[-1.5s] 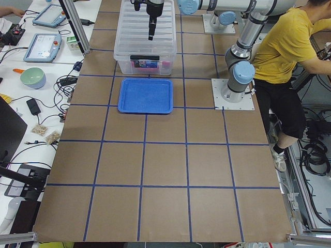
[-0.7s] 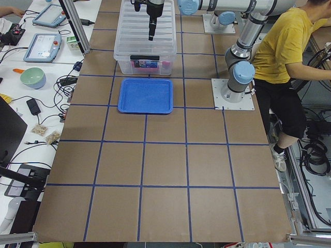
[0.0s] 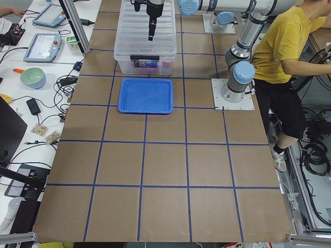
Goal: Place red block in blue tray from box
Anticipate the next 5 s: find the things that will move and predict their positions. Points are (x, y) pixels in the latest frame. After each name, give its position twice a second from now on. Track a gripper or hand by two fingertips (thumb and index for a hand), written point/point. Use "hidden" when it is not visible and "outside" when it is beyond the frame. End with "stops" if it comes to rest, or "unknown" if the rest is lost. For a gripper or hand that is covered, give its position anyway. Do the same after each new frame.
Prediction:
clear ribbed box lid: (146, 25) (146, 24) (146, 24) (146, 22) (146, 21) (147, 18) (147, 14) (147, 10) (148, 6) (148, 4) (148, 3)
robot's left gripper: (150, 41)/(151, 30) (150, 41)/(151, 31) (150, 41)/(151, 31) (150, 41)/(151, 31) (150, 41)/(151, 31) (150, 41)/(151, 31) (150, 41)/(151, 31) (150, 42)/(151, 31) (152, 42)/(153, 32) (154, 42)/(155, 32) (153, 46)/(155, 37)
robot's right gripper: outside outside (148, 1)/outside (149, 3)/outside (149, 1)/outside outside outside outside outside outside outside

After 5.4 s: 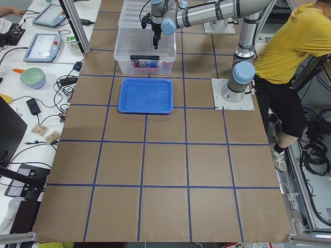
red block: (166, 64) (166, 64) (166, 64) (166, 64) (166, 64) (166, 64) (162, 57) (156, 48) (152, 54) (149, 73) (146, 93)
hand (person in yellow) on the left: outside outside outside outside outside outside outside (291, 100)/(290, 106) (293, 106)/(290, 112) (296, 119)/(290, 123) (298, 132)/(290, 135)
robot's left gripper: (157, 49)/(159, 40) (163, 55)/(166, 46) (165, 61)/(168, 52) (167, 66)/(168, 58) (169, 67)/(169, 58) (168, 66)/(168, 61) (166, 63)/(166, 59) (159, 48)/(159, 44) (154, 59)/(153, 55) (148, 86)/(148, 82) (149, 96)/(149, 92)

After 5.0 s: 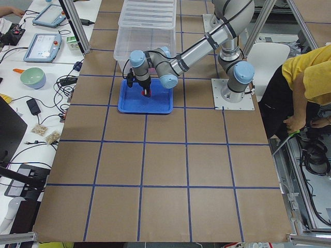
clear ribbed box lid: (148, 2) (148, 2) (148, 2) (148, 2) (148, 2) (148, 2) (148, 2) (149, 6) (149, 11) (149, 16) (149, 19)
hand (person in yellow) on the left: (298, 131)/(290, 134) (293, 159)/(294, 166) (290, 178)/(297, 187) outside outside outside outside outside outside outside outside
robot's left gripper: (149, 96)/(149, 92) (147, 96)/(148, 87) (143, 74)/(144, 63) (146, 47)/(146, 36) (148, 41)/(149, 31) stops

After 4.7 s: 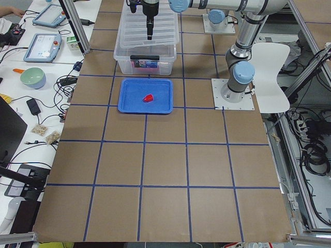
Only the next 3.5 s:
clear ribbed box lid: (149, 18) (149, 20) (148, 22) (148, 24) stops

